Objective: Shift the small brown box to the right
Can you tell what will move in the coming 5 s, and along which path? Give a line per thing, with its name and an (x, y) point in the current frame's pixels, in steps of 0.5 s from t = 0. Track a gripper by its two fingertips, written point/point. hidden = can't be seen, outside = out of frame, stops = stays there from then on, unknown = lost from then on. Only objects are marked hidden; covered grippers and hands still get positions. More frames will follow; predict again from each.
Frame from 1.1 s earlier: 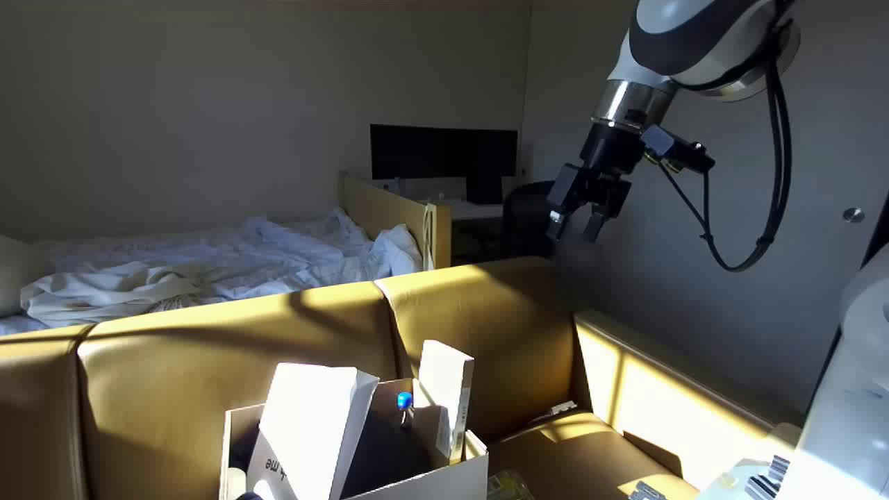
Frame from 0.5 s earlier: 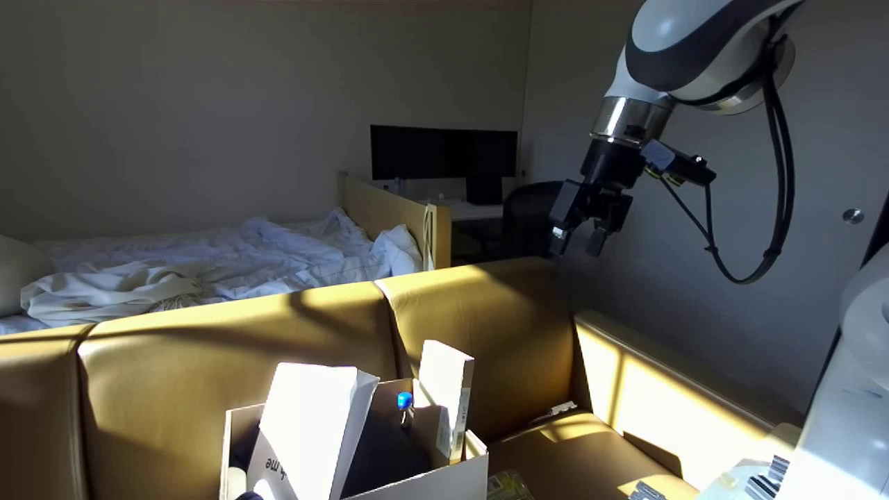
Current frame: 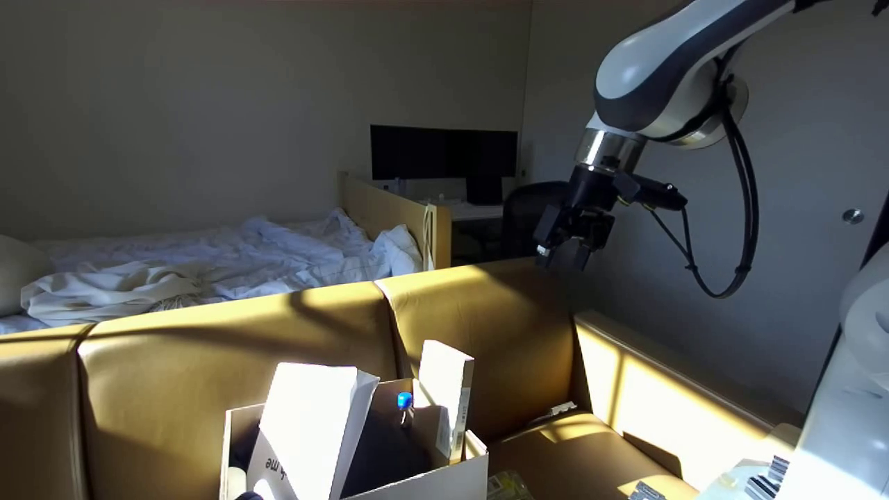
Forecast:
small brown cardboard box: (442, 403) (442, 403) (442, 403) (442, 403) (445, 404) (442, 399) (436, 377) (448, 322) (501, 280) (573, 294) (617, 327)
gripper: (576, 270)/(542, 270) (511, 301)/(479, 301) (470, 306)/(444, 307) (465, 352)/(441, 356) (463, 375)/(444, 381) (461, 377)/(452, 381) (459, 363)/(452, 364) (459, 291)/(453, 291) (528, 241)/(521, 241) (587, 262)/(579, 262) (634, 293)/(628, 295)

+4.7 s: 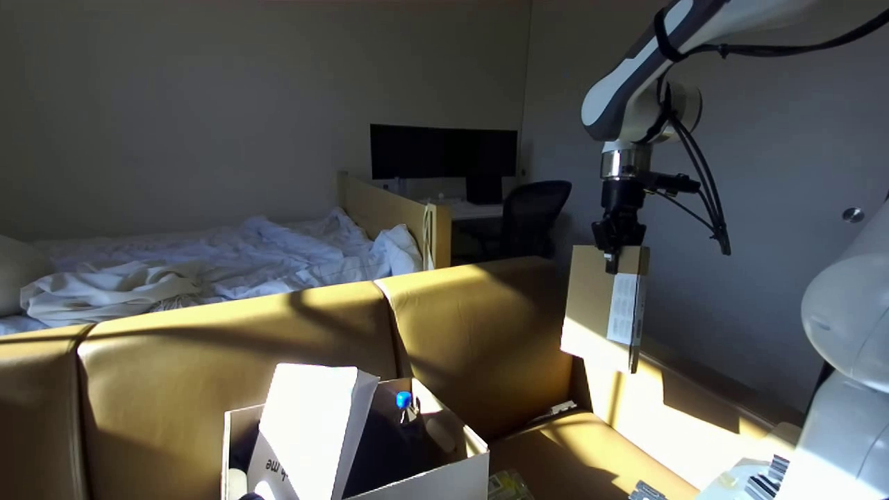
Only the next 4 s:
small brown cardboard box: (606, 307) (628, 345) (650, 383) (625, 382) (616, 382) (604, 384) stops
gripper: (620, 274)/(613, 274) (640, 309)/(635, 312) (661, 354)/(656, 358) (636, 359)/(629, 361) (631, 362)/(624, 364) (614, 366)/(607, 367) (620, 359)/(602, 363) (629, 296)/(604, 304) (604, 261)/(579, 263)

